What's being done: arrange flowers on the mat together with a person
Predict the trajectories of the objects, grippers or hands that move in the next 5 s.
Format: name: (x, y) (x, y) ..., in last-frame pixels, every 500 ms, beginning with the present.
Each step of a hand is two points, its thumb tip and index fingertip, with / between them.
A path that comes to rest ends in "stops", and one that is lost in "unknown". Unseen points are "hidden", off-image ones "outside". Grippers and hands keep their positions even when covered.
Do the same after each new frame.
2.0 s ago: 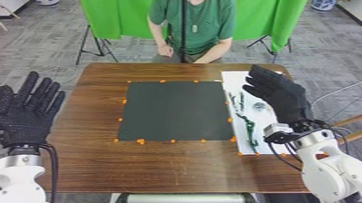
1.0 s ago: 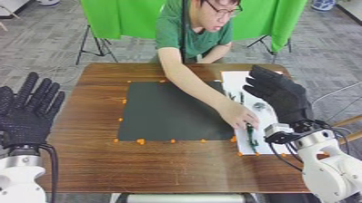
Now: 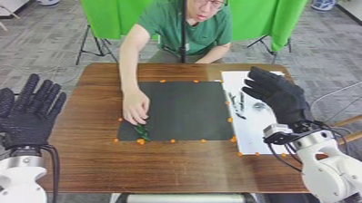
bright green leafy sprig: (141, 129) (142, 126) (137, 123) (139, 121) stops
branched sprig with olive buds: hidden hidden hidden hidden hidden hidden (294, 134) (294, 134) (294, 134) (294, 136) (289, 126)
left black-gloved robot hand: (6, 89)/(34, 75) (6, 90)/(34, 76) (7, 90)/(36, 76) (9, 91)/(37, 77) (9, 91)/(37, 77) (9, 92)/(36, 78) (8, 92)/(35, 78) (9, 93)/(37, 79) (12, 94)/(40, 80) (17, 94)/(44, 80) (20, 94)/(46, 81)
right black-gloved robot hand: (243, 89)/(245, 81) (243, 90)/(245, 82) (244, 90)/(246, 83) (250, 89)/(253, 81) (265, 90)/(269, 82) (278, 106)/(287, 99) (291, 121)/(305, 116) (302, 128)/(319, 121) (302, 133)/(318, 124) (299, 137)/(309, 130) (294, 127)/(303, 121)
human hand on the left: (147, 117)/(145, 123) (149, 115)/(145, 123) (150, 105)/(147, 114) (144, 96)/(141, 103) (148, 103)/(139, 111) (158, 80)/(152, 86) (167, 57)/(165, 62) (171, 47)/(170, 52) stops

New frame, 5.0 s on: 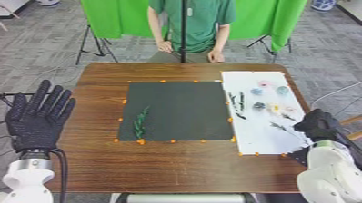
branched sprig with olive buds: (289, 126) (230, 109) (181, 118) (174, 122) (166, 125) (162, 127) (161, 125) (164, 123) (168, 121) (170, 121) (171, 120)
left black-gloved robot hand: (20, 94)/(46, 81) (33, 95)/(59, 83) (59, 93)/(83, 83) (61, 93)/(84, 83) (63, 93)/(86, 83) (63, 93)/(86, 83) (61, 95)/(84, 85) (62, 97)/(84, 87) (65, 99)/(87, 89) (65, 99)/(87, 90) (61, 100)/(83, 90)
right black-gloved robot hand: (294, 127)/(303, 121) (237, 112)/(242, 104) (187, 117)/(191, 108) (178, 118)/(184, 110) (170, 118)/(176, 111) (167, 122)/(172, 114) (170, 130)/(175, 118) (172, 133)/(175, 119) (174, 130)/(174, 119) (173, 130)/(174, 119) (171, 129)/(171, 118)

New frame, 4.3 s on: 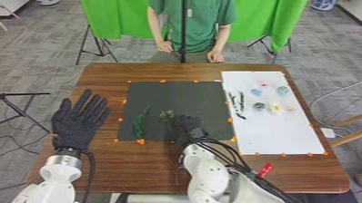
left black-gloved robot hand: (67, 99)/(88, 90) (63, 100)/(85, 90) (59, 100)/(81, 90) (56, 100)/(79, 90) (57, 101)/(80, 91) (57, 102)/(79, 92) (53, 102)/(76, 92) (39, 100)/(64, 88) (18, 96)/(45, 84) (5, 94)/(34, 81) (5, 95)/(33, 82)
right black-gloved robot hand: (174, 131)/(175, 120) (172, 130)/(172, 118) (169, 128)/(169, 117) (166, 129)/(167, 118) (162, 135)/(169, 125) (162, 138)/(169, 127) (173, 120)/(176, 110) (207, 99)/(208, 90) (250, 86)/(252, 79) (274, 82)/(276, 75) (267, 91)/(269, 84)
human hand on the left: (171, 47)/(170, 52) (171, 47)/(170, 52) (171, 47)/(171, 52) (171, 47)/(171, 52) (172, 47)/(171, 52) (172, 47)/(171, 52) (172, 47)/(171, 52) (157, 49)/(157, 53) (133, 51)/(132, 56) (148, 65)/(148, 70) (222, 97)/(224, 101)

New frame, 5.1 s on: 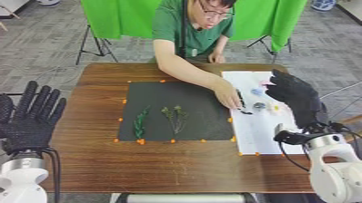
dark green forked sprig: (240, 102) (225, 110) (210, 118) (201, 122) (201, 122) (201, 122) (201, 122) hidden hidden hidden hidden
dark blue-grey flower: (259, 107) (259, 107) (259, 107) (259, 107) (259, 107) (259, 107) (258, 107) (217, 107) (165, 107) (141, 108) (135, 111)
left black-gloved robot hand: (5, 95)/(33, 82) (5, 95)/(33, 82) (5, 95)/(33, 82) (4, 95)/(33, 82) (7, 94)/(35, 80) (15, 88)/(41, 75) (20, 88)/(46, 76) (23, 93)/(48, 81) (24, 98)/(50, 88) (29, 98)/(55, 89) (37, 94)/(62, 86)
right black-gloved robot hand: (266, 92)/(268, 86) (264, 91)/(265, 84) (262, 89)/(263, 82) (260, 91)/(261, 82) (256, 105)/(259, 88) (257, 107)/(258, 92) (256, 111)/(255, 100) (216, 111)/(213, 101) (166, 109)/(161, 101) (143, 110)/(136, 102) (136, 113)/(130, 104)
human hand on the left: (237, 103)/(240, 108) (210, 88)/(212, 94) (183, 73)/(183, 80) (163, 60)/(161, 67) (156, 52)/(153, 56) (159, 51)/(157, 55) stops

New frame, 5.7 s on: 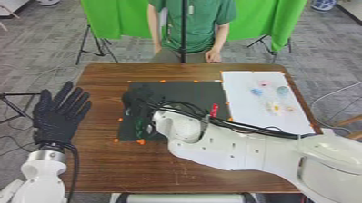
dark blue-grey flower: (130, 113) (130, 118) stops
white daisy with yellow centre: (275, 108) (275, 108) (275, 108) hidden hidden (275, 108) (275, 108) (262, 106) (194, 99) (149, 98) (144, 103)
left black-gloved robot hand: (46, 90)/(70, 82) (46, 91)/(70, 83) (37, 92)/(62, 82) (16, 91)/(44, 79) (3, 88)/(33, 76) (2, 84)/(32, 71) (2, 80)/(32, 68) (3, 78)/(33, 67) (8, 84)/(37, 72) (12, 88)/(40, 76) (13, 88)/(42, 77)
right black-gloved robot hand: (131, 115)/(124, 106) (128, 114)/(122, 101) (147, 101)/(144, 89) (198, 78)/(198, 68) (239, 72)/(241, 65) (265, 96)/(267, 88) (277, 104)/(279, 97) (277, 103)/(280, 96) (273, 105)/(275, 99) (268, 107)/(269, 100) (264, 106)/(266, 100)
human hand on the left: (159, 50)/(157, 55) (159, 50)/(157, 55) (160, 50)/(158, 55) (163, 50)/(160, 55) (160, 50)/(158, 56) (151, 52)/(149, 58) (199, 74)/(200, 77) (255, 101)/(260, 99) (191, 94)/(189, 95) (149, 92)/(142, 94) (147, 69)/(141, 72)

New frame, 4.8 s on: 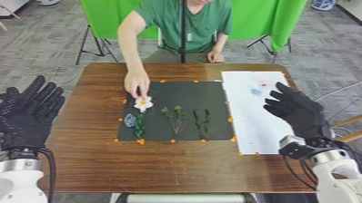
small peach-pink flower: hidden hidden hidden (290, 109) (290, 109) hidden hidden hidden (166, 113) (168, 113) (171, 113)
left black-gloved robot hand: (12, 88)/(41, 77) (14, 89)/(43, 77) (23, 91)/(50, 81) (31, 97)/(58, 86) (33, 98)/(59, 88) (35, 98)/(61, 89) (42, 99)/(67, 89) (49, 99)/(74, 90) (52, 99)/(77, 91) stops
right black-gloved robot hand: (264, 107)/(265, 100) (265, 105)/(266, 99) (273, 103)/(275, 88) (287, 112)/(295, 92) (286, 116)/(290, 104) (288, 114)/(291, 105) (239, 114)/(239, 104) (190, 114)/(187, 103) (169, 115)/(165, 104) (170, 116)/(165, 104) (171, 112)/(169, 96)
human hand on the left: (144, 96)/(136, 98) (152, 28)/(148, 33) (174, 48)/(171, 54) stops

